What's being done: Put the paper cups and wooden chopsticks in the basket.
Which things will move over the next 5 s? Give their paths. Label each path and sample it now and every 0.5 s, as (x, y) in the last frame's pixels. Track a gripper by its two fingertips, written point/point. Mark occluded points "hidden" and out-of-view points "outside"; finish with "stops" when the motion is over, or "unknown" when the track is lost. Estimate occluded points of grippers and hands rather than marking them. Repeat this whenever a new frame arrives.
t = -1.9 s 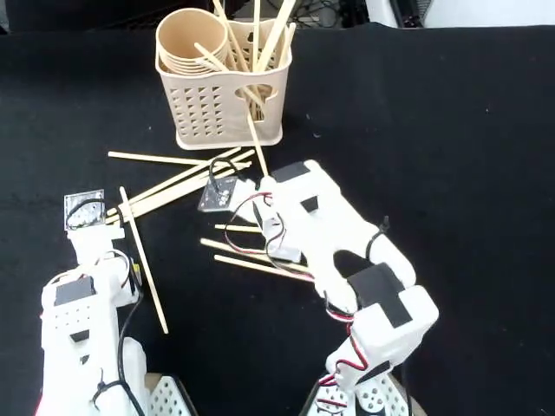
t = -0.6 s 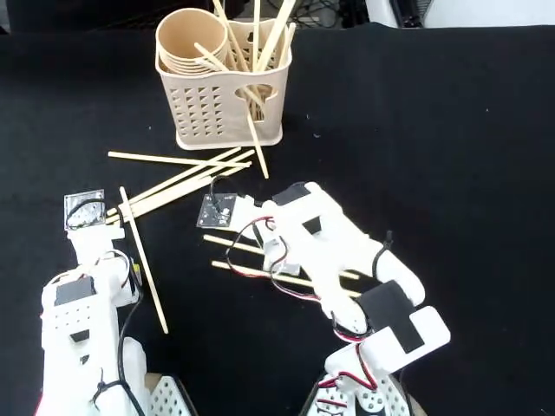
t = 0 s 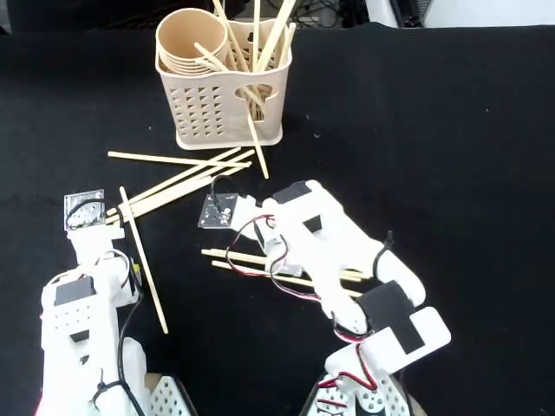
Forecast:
wooden chopstick: (288, 280) (291, 281) (291, 281) (291, 281) (291, 281) (289, 275) (286, 265) (282, 256) (273, 216) (271, 191) (274, 187)
wooden chopstick: (281, 265) (281, 264) (281, 264) (281, 264) (282, 266) (283, 263) (283, 257) (283, 250) hidden hidden (283, 159)
wooden chopstick: (289, 263) (287, 263) (287, 263) (287, 263) (287, 264) (286, 261) (285, 254) (284, 248) hidden hidden (286, 154)
right gripper: (279, 268)/(284, 255) (274, 279)/(281, 258) (271, 287)/(279, 256) (267, 283)/(276, 255) (267, 282)/(274, 259) (267, 275)/(272, 256) (266, 265)/(270, 249) (265, 255)/(268, 242) (264, 208)/(272, 199) (263, 174)/(272, 167) (263, 139)/(274, 131)

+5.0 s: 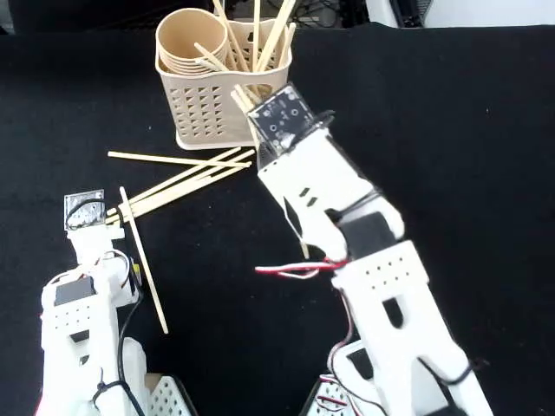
wooden chopstick: (274, 187) (242, 202) (241, 204) stops
wooden chopstick: (283, 159) (285, 119) (289, 77) (292, 34) (292, 21) (299, 45) hidden hidden hidden hidden hidden
wooden chopstick: (286, 154) (290, 113) (284, 77) (279, 42) (278, 37) (282, 45) (279, 53) (277, 60) (277, 66) stops
left gripper: (111, 264)/(133, 267) (111, 264)/(133, 267) (111, 264)/(133, 267) (111, 264)/(133, 267) (111, 264)/(133, 267) (111, 264)/(133, 267) (111, 264)/(133, 267) (111, 264)/(133, 267) (111, 264)/(133, 267) (109, 260)/(133, 262) (82, 221)/(109, 223)
right gripper: (263, 139)/(274, 131) (265, 102)/(278, 94) (272, 56)/(290, 51) (278, 9)/(301, 9) (280, 13)/(299, 10) (279, 30)/(294, 24) (277, 38)/(290, 33) (276, 43)/(293, 37) (287, 46)/(313, 39) (299, 98)/(326, 90) (284, 190)/(306, 178)

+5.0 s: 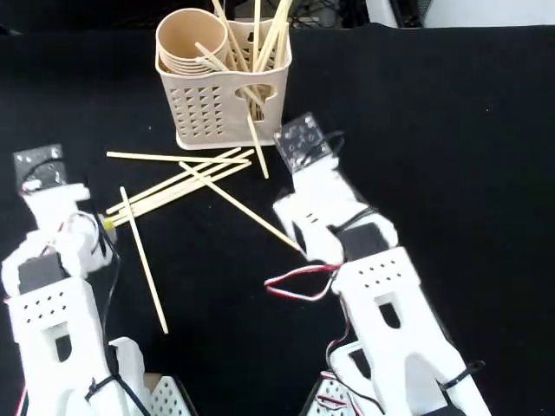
wooden chopstick: (240, 206) (240, 206) (240, 206) (239, 208) (231, 218) (229, 219) (229, 219) (229, 224) stops
wooden chopstick: (178, 158) (178, 158) (178, 158) (178, 161) (179, 179) (179, 177) (179, 177) (176, 191) stops
wooden chopstick: (144, 260) (144, 260) (144, 260) (144, 260) (144, 260) (144, 262) (144, 262) (145, 268) (145, 269) (145, 269) (129, 263)
left gripper: (82, 221)/(109, 223) (97, 175)/(126, 188) (106, 146)/(132, 166) (111, 140)/(135, 157) (108, 157)/(132, 179) (102, 162)/(127, 184) (101, 163)/(125, 185) (90, 190)/(118, 224) (97, 207)/(132, 241) (112, 222)/(152, 250) (120, 228)/(147, 244)
right gripper: (284, 190)/(306, 178) (283, 215)/(304, 205) stops

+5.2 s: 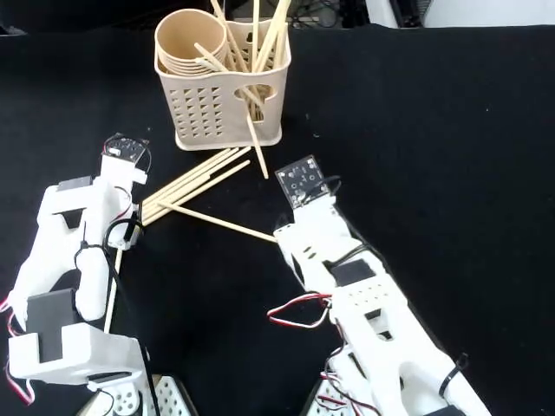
wooden chopstick: (229, 225) (229, 225) (229, 225) (229, 225) (229, 225) (229, 225) (229, 225) (229, 225) (201, 210) (179, 198) (177, 199)
wooden chopstick: (118, 259) (123, 246) (127, 234) (132, 221) (136, 219) (137, 218) (137, 218) (137, 218) (137, 217) (137, 216) (137, 211)
left gripper: (121, 227)/(139, 237) (127, 220)/(144, 230) (134, 213)/(149, 224) (140, 206)/(154, 218) (155, 203)/(177, 221) (169, 204)/(194, 226) (183, 208)/(207, 231) (196, 211)/(219, 237) (177, 206)/(194, 226) (159, 200)/(172, 217) (147, 194)/(166, 217)

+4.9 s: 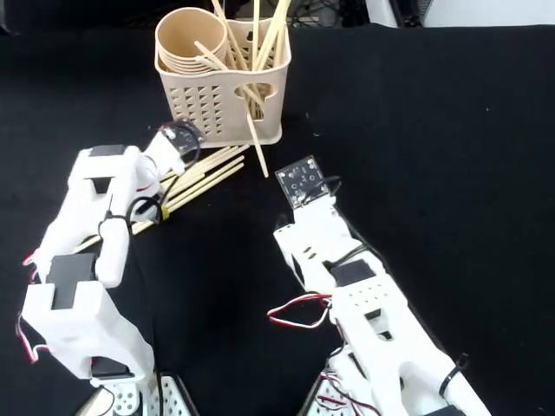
wooden chopstick: (178, 201) (175, 192) (172, 183) (176, 177) (170, 172) (182, 200) (191, 215) (195, 222) (197, 225) (201, 226) (195, 212)
wooden chopstick: (173, 189) (170, 182) (166, 175) (168, 170) (160, 168) (167, 200) (176, 215) (178, 217) (183, 218) (185, 214) (187, 198)
wooden chopstick: (137, 213) (136, 202) (135, 191) (139, 184) (143, 179) (146, 210) (147, 228) (149, 231) (155, 234) (162, 231) (169, 211)
wooden chopstick: (166, 184) (164, 178) (162, 172) (165, 171) (165, 172) (172, 201) (180, 214) (182, 216) (188, 218) (189, 222) (182, 212)
wooden chopstick: (186, 183) (183, 177) (181, 171) (180, 169) (178, 167) (186, 199) (193, 211) (195, 211) (199, 216) (198, 220) (189, 219)
wooden chopstick: (180, 194) (177, 187) (174, 179) (175, 172) (173, 172) (182, 202) (190, 216) (191, 221) (186, 227) (184, 230) (164, 233)
left gripper: (148, 196)/(166, 218) (141, 185)/(162, 210) (134, 174)/(158, 201) (142, 179)/(152, 192) (135, 180)/(143, 192) (144, 209)/(154, 220) (150, 225)/(160, 238) (152, 227)/(163, 243) (155, 225)/(172, 246) (160, 226)/(172, 243) (160, 219)/(169, 231)

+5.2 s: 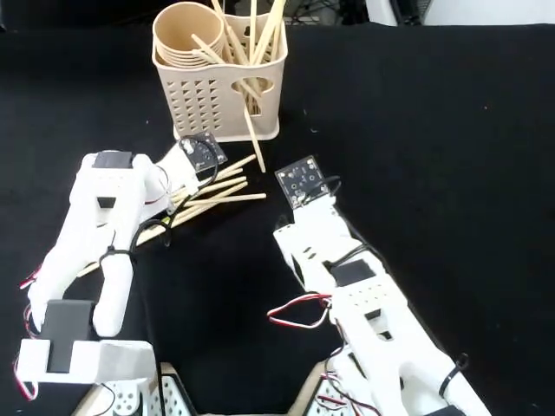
wooden chopstick: (190, 204) (176, 200) (162, 197) (151, 197) (148, 208) (146, 219) stops
wooden chopstick: (187, 188) (181, 178) (175, 169) (169, 167) (163, 195) (159, 208) (158, 212) (158, 212) (158, 211) (154, 201) (149, 188)
wooden chopstick: (172, 199) (159, 195) (146, 191) (136, 191) (138, 200) (143, 198) (144, 198) (147, 202) (149, 207) (147, 198) (144, 185)
wooden chopstick: (178, 204) (171, 195) (164, 187) (155, 188) (139, 221) (137, 227) stops
left gripper: (160, 213)/(168, 224) (152, 207)/(161, 218) (145, 200)/(154, 211) (139, 198)/(148, 209) (136, 214)/(146, 227) (132, 220)/(146, 239) (127, 211)/(142, 230) (130, 208)/(144, 225) (135, 207)/(148, 222) (133, 202)/(144, 216) (128, 198)/(137, 208)

